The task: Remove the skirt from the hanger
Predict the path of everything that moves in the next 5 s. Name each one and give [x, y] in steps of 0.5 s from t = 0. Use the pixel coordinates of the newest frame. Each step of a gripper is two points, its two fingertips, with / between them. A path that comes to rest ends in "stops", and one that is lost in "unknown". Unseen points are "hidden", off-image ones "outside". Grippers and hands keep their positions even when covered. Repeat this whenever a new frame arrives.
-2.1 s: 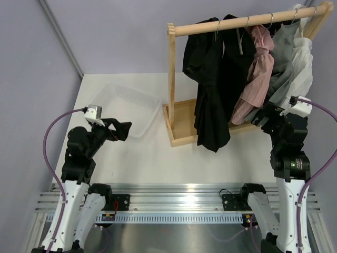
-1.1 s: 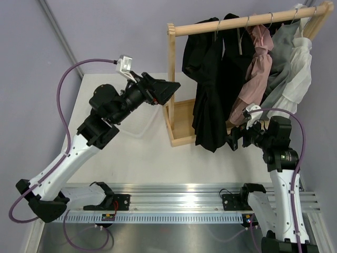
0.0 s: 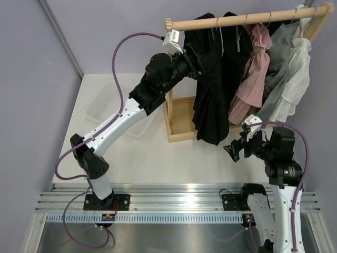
black pleated skirt: [208, 80] [209, 80] [208, 79] [207, 77] [207, 77] [206, 77] [207, 77] [210, 76] [213, 75] [212, 72] [209, 68]
robot's left gripper: [206, 59]/[216, 56] [213, 63]/[227, 60] [205, 54]/[212, 45] [199, 61]/[204, 50] [201, 59]/[207, 46] [192, 63]/[195, 49] [206, 53]/[209, 44] [209, 51]/[214, 40] [218, 59]/[228, 50] [219, 54]/[229, 47] [223, 51]/[226, 49]

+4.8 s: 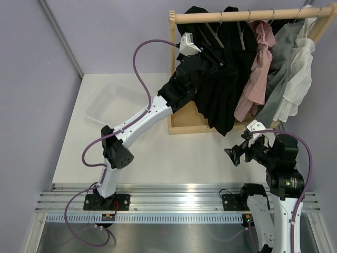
black pleated skirt: [210, 70] [207, 64] [205, 64] [204, 71] [200, 80] [198, 111] [197, 132] [197, 136] stops
grey hanger: [212, 34] [212, 33] [210, 33] [209, 41] [207, 51] [202, 97] [201, 134] [203, 147] stops
robot's left gripper: [221, 53]/[227, 49] [222, 50]/[223, 49] [218, 47]/[220, 46] [217, 56]/[218, 55] [210, 74]/[212, 73] [197, 116]/[198, 116] [192, 135]/[193, 135] [188, 148]/[193, 156] [186, 150]/[192, 164] [178, 147]/[185, 164] [174, 148]/[182, 164]
robot's right gripper: [225, 149]/[241, 135] [225, 149]/[241, 135] [225, 149]/[241, 135] [225, 149]/[241, 135] [225, 149]/[241, 135] [225, 137]/[238, 121] [227, 131]/[242, 115] [225, 157]/[231, 137] [224, 156]/[223, 136] [211, 159]/[206, 140] [210, 153]/[209, 150]

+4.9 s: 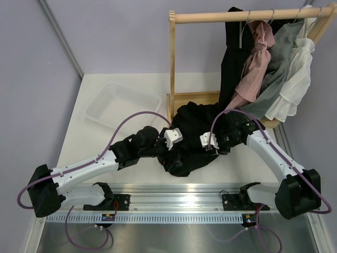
black pleated skirt: [196, 136] [196, 135] [195, 135] [195, 136] [195, 137] [196, 137] [198, 139] [196, 141] [197, 141] [192, 142] [183, 143]
grey hanger: [202, 147] [201, 144] [200, 141] [200, 140] [200, 140] [201, 140] [202, 143] [201, 145] [202, 145] [197, 146] [188, 149]
robot's left gripper: [174, 148]/[182, 164] [175, 151]/[183, 167] [166, 142]/[176, 159] [166, 133]/[176, 151] [189, 136]/[192, 157] [184, 148]/[188, 164] [186, 154]/[186, 155] [185, 149]/[188, 161] [189, 154]/[189, 155] [184, 153]/[184, 154] [170, 159]/[170, 160]
robot's right gripper: [210, 155]/[208, 148] [207, 153]/[207, 153] [210, 135]/[210, 135] [212, 140]/[212, 140] [212, 142]/[212, 142] [212, 139]/[212, 139] [211, 141]/[211, 141] [209, 144]/[209, 144] [208, 145]/[208, 145] [207, 150]/[206, 139] [211, 156]/[209, 135]

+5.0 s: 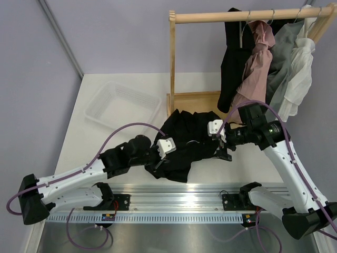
black pleated skirt: [183, 143] [179, 145] [176, 146] [174, 145] [174, 145] [174, 146] [173, 146] [173, 145] [172, 144] [172, 144] [169, 145]
grey hanger: [187, 149] [184, 149] [182, 147] [181, 142] [179, 143] [183, 147] [181, 147] [179, 146] [178, 142] [177, 137] [174, 139]
robot's left gripper: [170, 159]/[170, 160] [167, 160]/[167, 161] [165, 159]/[166, 161] [161, 153]/[162, 154] [159, 153]/[160, 154] [165, 154]/[166, 155] [161, 156]/[162, 157] [162, 155]/[162, 156] [161, 151]/[162, 152] [158, 150]/[159, 151] [155, 151]/[156, 152]
robot's right gripper: [211, 156]/[209, 135] [206, 150]/[203, 133] [202, 144]/[201, 139] [207, 136]/[207, 136] [210, 140]/[210, 140] [205, 157]/[205, 157] [206, 152]/[206, 144] [202, 135]/[211, 124] [206, 125]/[206, 125] [207, 122]/[207, 122] [203, 124]/[203, 124]

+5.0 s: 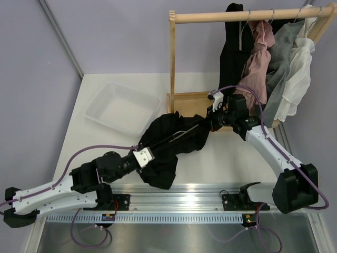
black pleated skirt: [169, 145] [168, 146] [167, 147] [168, 148] [168, 148] [169, 148] [169, 149] [170, 152] [174, 151] [181, 149] [185, 148]
grey hanger: [174, 139] [172, 140] [174, 143] [178, 147] [180, 149] [180, 149] [179, 150] [179, 150] [186, 146] [194, 141] [200, 139]
robot's left gripper: [155, 151]/[156, 152] [153, 151]/[154, 152] [157, 153]/[158, 154] [164, 156]/[164, 158] [164, 155]/[165, 156] [164, 155]/[164, 156] [163, 154]/[164, 155] [162, 152]/[162, 153] [149, 140]/[160, 158] [144, 141]/[159, 156] [159, 148]/[160, 149]
robot's right gripper: [203, 124]/[203, 124] [201, 126]/[202, 126] [206, 130]/[211, 122] [204, 136]/[203, 123] [198, 144]/[198, 141] [193, 154]/[190, 148] [187, 155]/[184, 146] [184, 153]/[184, 153] [197, 144]/[197, 144] [205, 141]/[205, 141] [210, 142]/[210, 142]

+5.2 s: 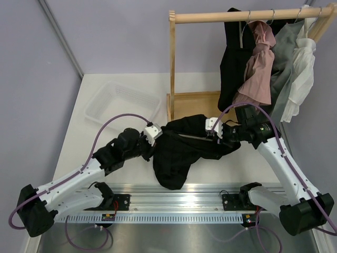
grey hanger: [201, 138] [203, 134] [203, 125] [201, 121] [202, 116] [202, 118] [201, 120] [200, 118] [198, 116] [193, 115] [192, 117]
robot's left gripper: [160, 148]/[160, 148] [152, 143]/[152, 143] [153, 145]/[153, 145] [153, 143]/[153, 143] [149, 131]/[159, 141] [164, 119]/[169, 125] [168, 115]/[173, 123] [169, 122]/[169, 122] [152, 130]/[152, 130] [156, 131]/[164, 142] [143, 118]/[154, 137]
robot's right gripper: [213, 140]/[213, 140] [215, 138]/[215, 138] [219, 131]/[219, 131] [217, 128]/[217, 128] [218, 124]/[218, 124] [217, 125]/[217, 125] [216, 128]/[216, 128] [217, 127]/[217, 127] [215, 127]/[215, 127] [206, 124]/[206, 124] [207, 121]/[207, 121]

